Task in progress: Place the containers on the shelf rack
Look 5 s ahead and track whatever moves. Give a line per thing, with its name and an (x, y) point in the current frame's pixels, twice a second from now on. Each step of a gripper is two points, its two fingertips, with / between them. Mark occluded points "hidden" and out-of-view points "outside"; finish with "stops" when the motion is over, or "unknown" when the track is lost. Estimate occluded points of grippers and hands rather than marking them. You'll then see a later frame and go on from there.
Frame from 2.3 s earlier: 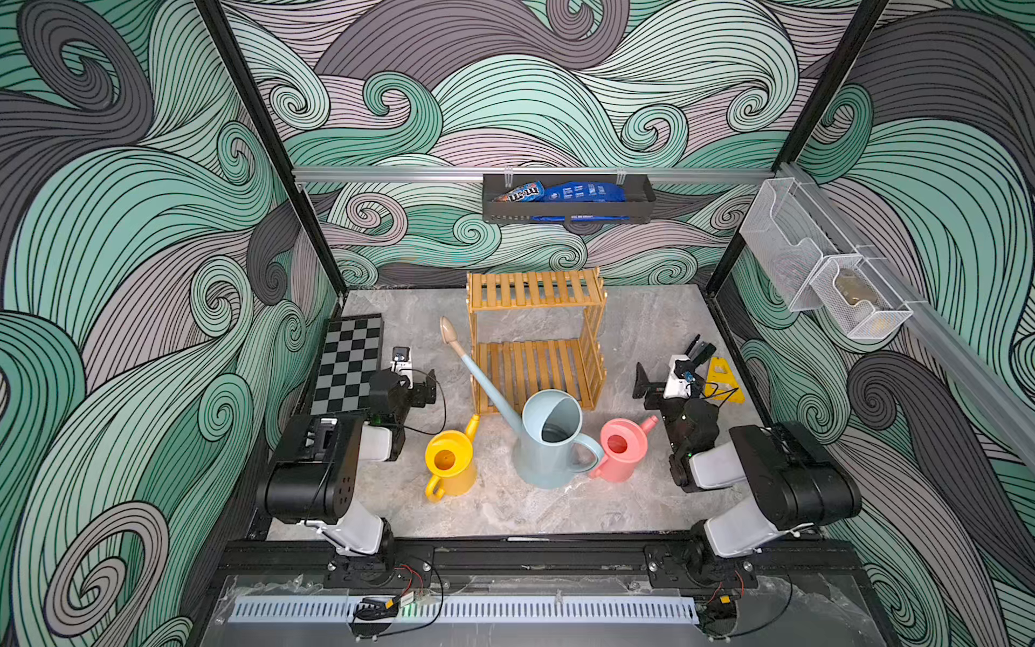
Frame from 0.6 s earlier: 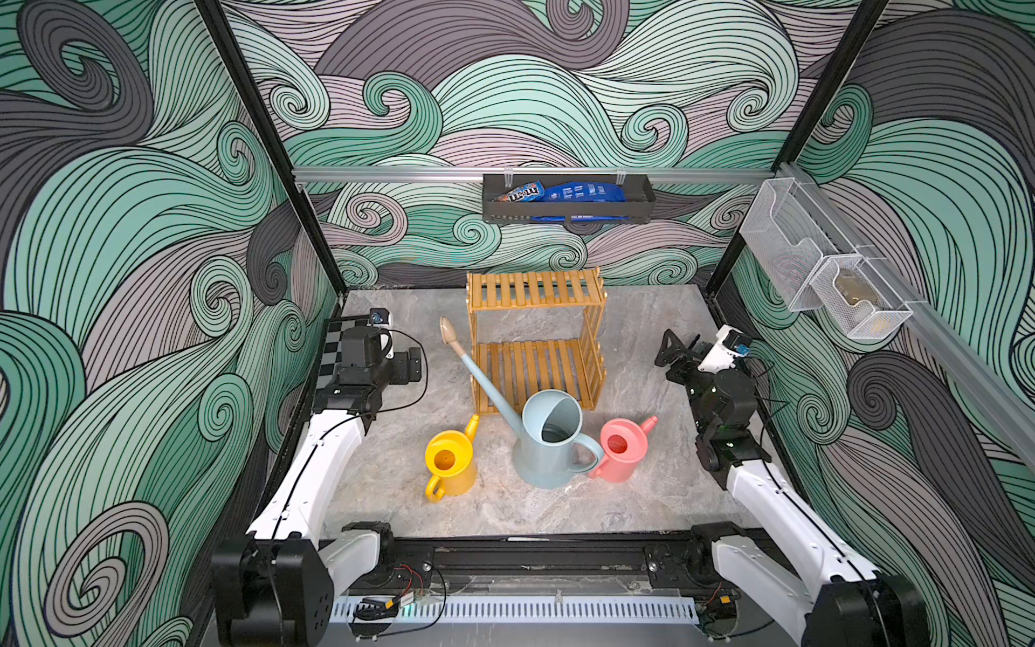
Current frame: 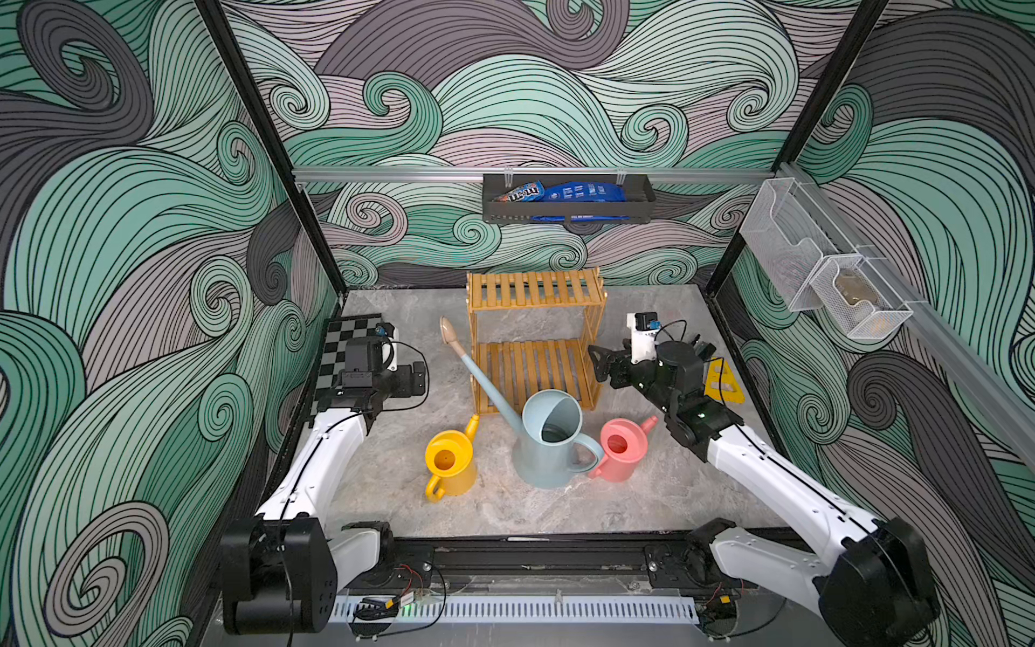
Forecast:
robot's right gripper: (590, 347)/(623, 342) (588, 353)/(604, 352) (585, 353)/(598, 353) (590, 346)/(599, 346) (594, 343)/(598, 343) (594, 339)/(597, 339) (596, 333)/(599, 333) (596, 329)/(600, 329) (592, 314)/(620, 313) (600, 337)/(642, 325) (585, 406)/(614, 374)

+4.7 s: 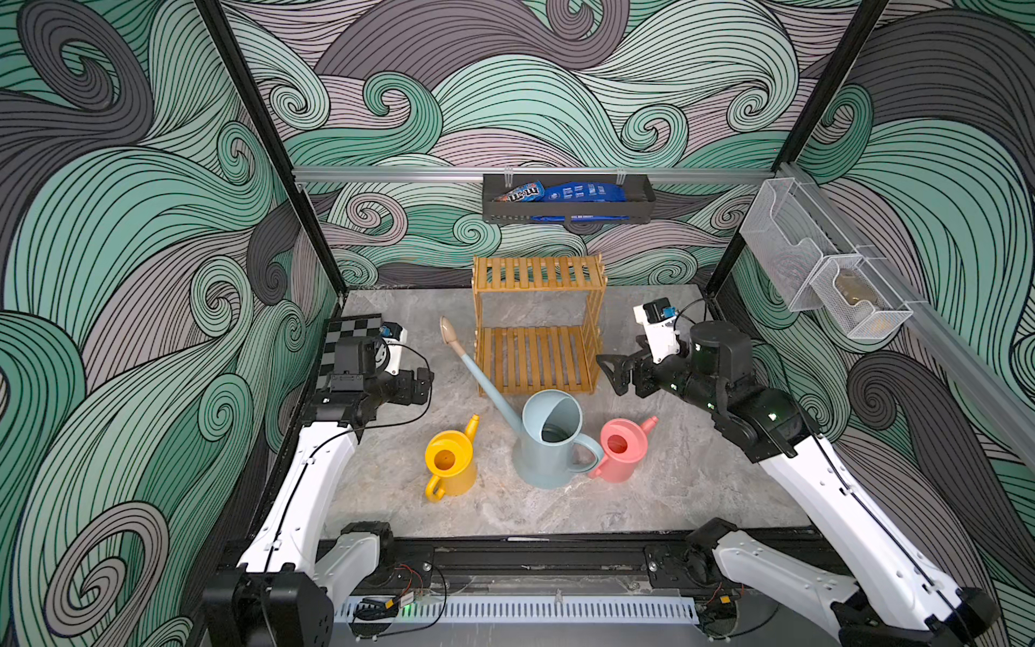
large blue-grey watering can: (543, 430) (543, 430) (543, 430) (543, 430) (543, 430) (542, 427) (545, 417) (546, 419) (555, 436) (558, 428) (555, 401)
robot's right gripper: (598, 359)/(636, 340) (581, 430)/(606, 394) (575, 453)/(594, 410) (586, 468)/(601, 428) (585, 453)/(595, 428) (585, 443)/(590, 432) (586, 429)/(591, 419) (589, 428)/(595, 421) (599, 438)/(606, 434) (595, 423)/(603, 421) (581, 391)/(589, 390)

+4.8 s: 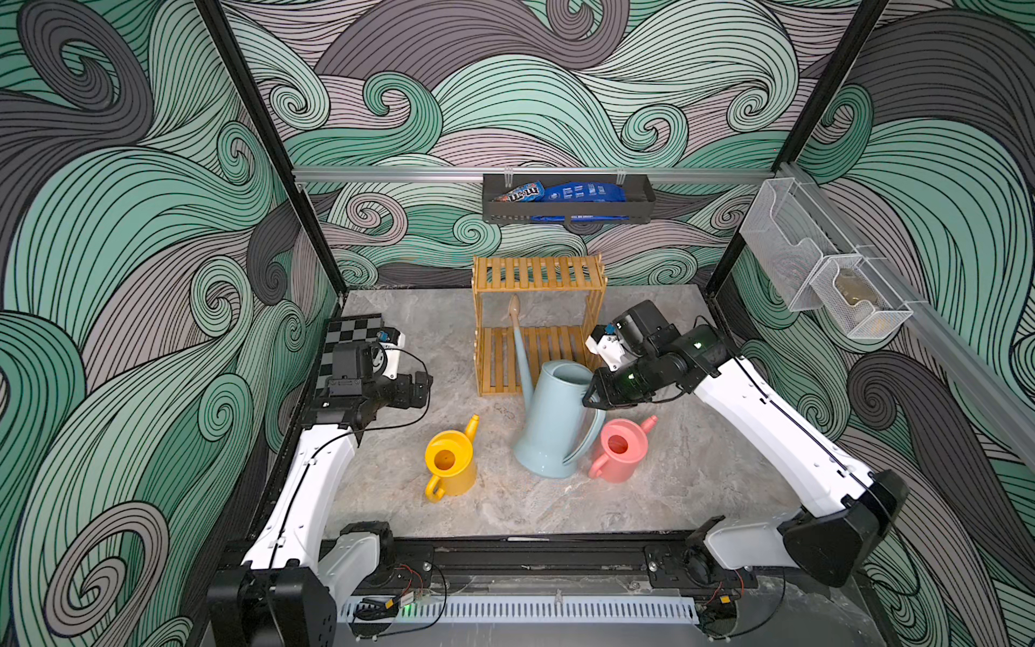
large blue-grey watering can: (556, 412) (552, 378) (544, 355) (540, 345) (538, 336) stops
robot's right gripper: (585, 403)/(593, 402) (576, 364)/(585, 364) (565, 350)/(574, 350) (555, 350)/(564, 349) (553, 341)/(562, 341) (544, 343)/(553, 342) (545, 344)/(554, 343) (544, 343)/(556, 343) (537, 342)/(558, 340) stops

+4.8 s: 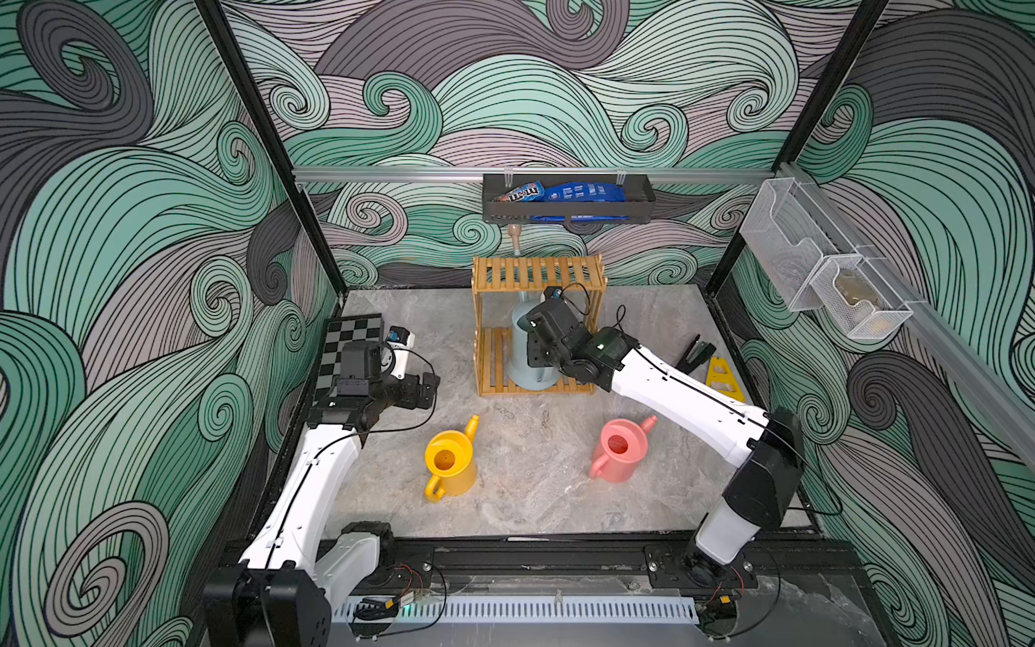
robot's left gripper: (399, 373)/(438, 381) (400, 372)/(439, 380) (405, 373)/(444, 383) (405, 372)/(445, 384) (403, 372)/(443, 383) (403, 372)/(443, 383) (403, 372)/(443, 383) (403, 372)/(443, 383) (403, 372)/(443, 383) (402, 371)/(442, 384) (406, 372)/(431, 413)
robot's right gripper: (530, 342)/(552, 341) (538, 342)/(555, 342) (543, 343)/(552, 343) (543, 342)/(553, 342) (541, 341)/(550, 341) (538, 344)/(547, 343) (540, 342)/(549, 341) (536, 339)/(554, 338) (529, 342)/(553, 342) (527, 345)/(550, 345) (559, 342)/(595, 343)

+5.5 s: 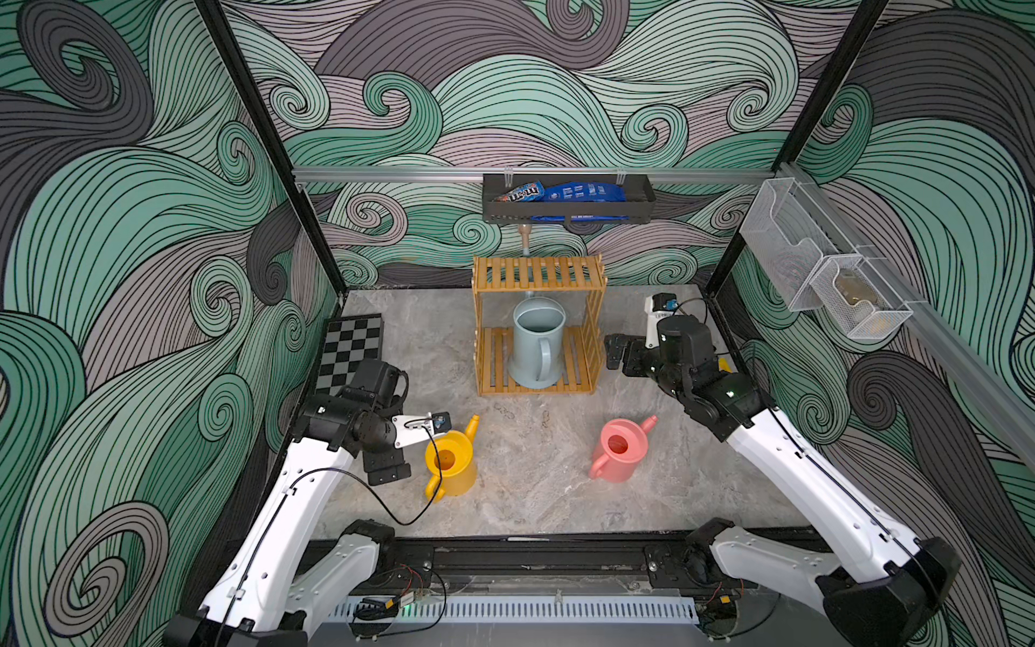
small yellow watering can: (451, 461) (451, 461) (452, 460) (454, 459) (458, 460) (462, 462) (469, 463) stops
robot's left gripper: (398, 420)/(404, 470) (415, 439)/(417, 489) (425, 440)/(422, 489) (450, 442)/(438, 493) (459, 453)/(437, 498) (465, 461)/(440, 492) (496, 463)/(471, 492) (510, 464)/(484, 496) (484, 451)/(471, 503) (442, 388)/(470, 433) (398, 373)/(443, 390)
robot's right gripper: (606, 339)/(649, 341) (623, 345)/(666, 345) (622, 350)/(665, 347) (621, 349)/(664, 345) (616, 362)/(656, 352) (613, 362)/(653, 351) (611, 369)/(650, 358) (580, 413)/(607, 380) (553, 474)/(570, 426) (519, 510)/(533, 455) (495, 515)/(512, 462)

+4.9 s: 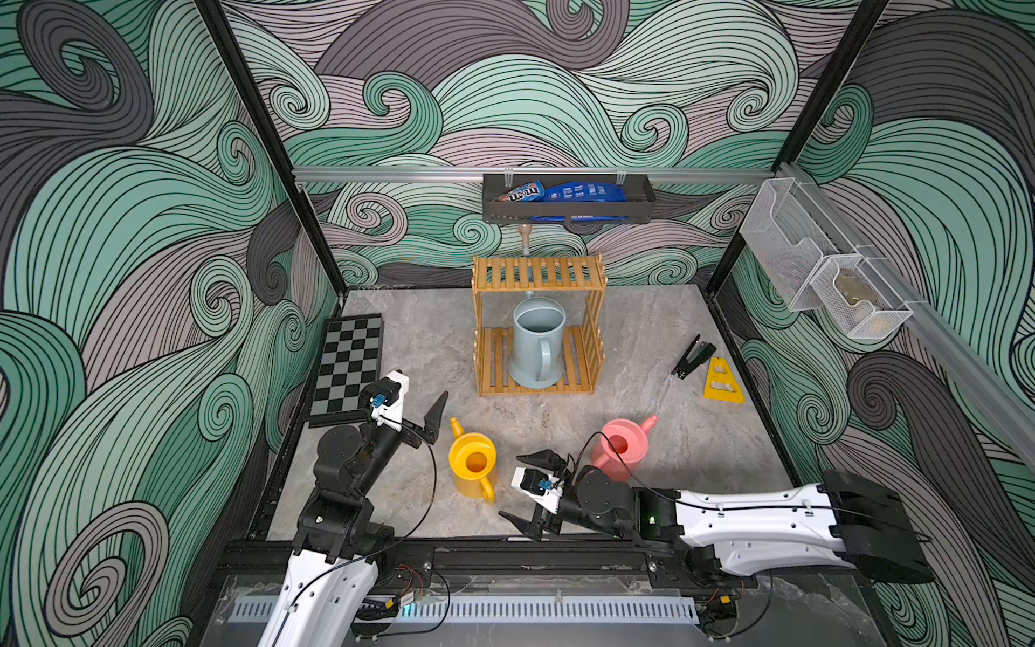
small yellow watering can: (472, 461) (472, 461) (472, 459) (474, 456) (475, 456) (483, 440) (508, 402) (537, 339) (555, 301) (572, 263) (576, 249)
robot's left gripper: (403, 373)/(446, 393) (389, 370)/(436, 382) (389, 370)/(435, 382) (389, 370)/(435, 382) (388, 371)/(434, 382) (380, 365)/(428, 375) (375, 366)/(424, 376) (394, 381)/(438, 394) stops
robot's right gripper: (500, 513)/(517, 460) (479, 507)/(500, 459) (488, 478)/(512, 444) (492, 472)/(503, 457) (495, 470)/(499, 463) (503, 457)/(508, 449) (525, 427)/(531, 420) (562, 352)/(570, 347) (586, 300)/(594, 297) (590, 273)/(598, 271) (581, 258)/(590, 257)

